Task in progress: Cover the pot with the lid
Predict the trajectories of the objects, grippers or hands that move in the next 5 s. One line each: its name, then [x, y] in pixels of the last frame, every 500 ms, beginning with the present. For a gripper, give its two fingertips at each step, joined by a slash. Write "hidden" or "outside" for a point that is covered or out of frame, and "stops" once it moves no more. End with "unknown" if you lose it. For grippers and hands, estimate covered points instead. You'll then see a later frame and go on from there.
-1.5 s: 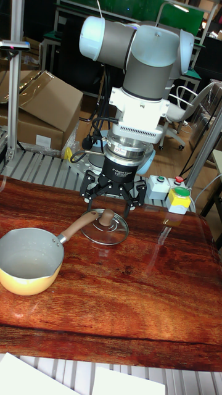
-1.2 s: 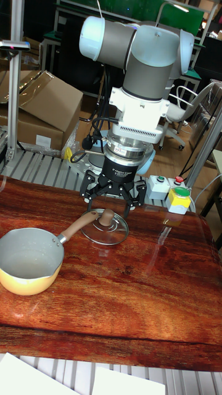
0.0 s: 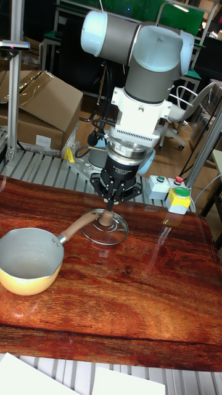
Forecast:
black two-finger gripper: [108, 210]/[110, 211] [109, 210]/[112, 211] [111, 211]/[114, 211] [113, 211]/[115, 212] [115, 213]/[118, 213] [118, 213]/[121, 214] [120, 218]/[123, 219] [121, 222]/[124, 223] [120, 224]/[122, 224] [121, 222]/[124, 222] [115, 217]/[125, 217]

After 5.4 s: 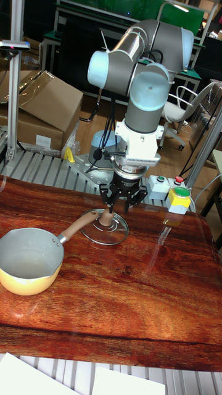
glass lid with brown knob: [105, 226] [105, 226] [105, 226] [105, 226] [104, 227] [106, 226] [109, 225] [112, 224] [115, 223] [116, 224] [110, 228]
black two-finger gripper: [111, 212]/[126, 212] [106, 215]/[121, 215] [103, 217]/[118, 217] [102, 218]/[117, 219] [101, 219]/[115, 220] [103, 218]/[116, 219] [105, 217]/[117, 218] [107, 215]/[119, 217] [109, 214]/[120, 216] [110, 214]/[121, 217] [117, 220]/[121, 221]

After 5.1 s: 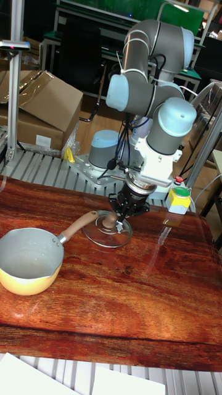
glass lid with brown knob: [108, 229] [108, 229] [108, 229] [108, 229] [108, 229] [108, 229] [107, 231] [109, 228] [114, 224] [117, 221] [121, 214]
black two-finger gripper: [119, 221]/[121, 222] [118, 223]/[121, 221] [118, 224]/[120, 221] [115, 224]/[118, 219] [112, 224]/[116, 218] [110, 224]/[114, 216] [109, 225]/[113, 219] [111, 222]/[116, 217] [114, 218]/[121, 213] [117, 215]/[125, 209] [120, 207]/[129, 203]

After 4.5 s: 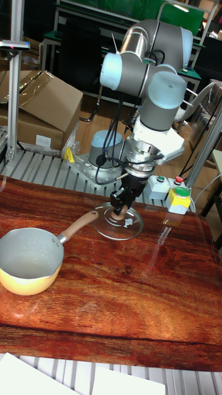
glass lid with brown knob: [117, 221] [121, 214] [124, 207] [123, 201] [118, 196] [108, 188] [101, 183] [93, 183] [89, 183] [85, 184] [91, 187]
black two-finger gripper: [117, 215]/[125, 209] [120, 207]/[129, 203] [122, 200]/[134, 196] [121, 195]/[134, 191] [117, 190]/[130, 187] [109, 184]/[121, 180] [102, 180]/[113, 176] [95, 180]/[104, 176] [92, 180]/[99, 176] [89, 181]/[93, 176] [94, 184]/[100, 179]

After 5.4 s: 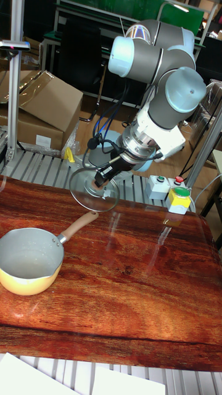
glass lid with brown knob: [95, 190] [96, 191] [86, 192] [68, 193] [50, 193] [44, 204] [38, 216] [48, 214] [53, 215] [53, 216] [53, 218]
black two-finger gripper: [98, 186]/[104, 181] [99, 188]/[105, 183] [88, 188]/[95, 184] [71, 188]/[77, 183] [54, 187]/[59, 183] [47, 198]/[53, 192] [41, 209]/[48, 202] [50, 208]/[58, 201] [54, 208]/[62, 201] [54, 210]/[62, 203] [54, 211]/[62, 204]

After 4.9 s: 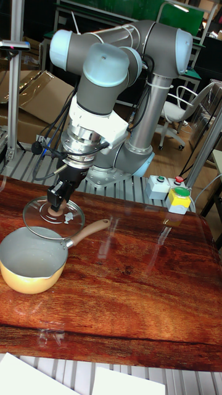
glass lid with brown knob: [54, 217] [50, 220] [47, 223] [47, 227] [47, 230] [52, 228] [48, 231] [42, 235] [37, 240] [33, 244] [34, 246]
black two-finger gripper: [54, 211]/[62, 203] [52, 213]/[59, 206] [49, 216]/[56, 208] [49, 219]/[55, 211] [50, 223]/[55, 214] [54, 221]/[59, 212] [51, 224]/[55, 215] [45, 228]/[49, 219] [40, 233]/[44, 224] [37, 237]/[41, 227] [37, 239]/[41, 229]

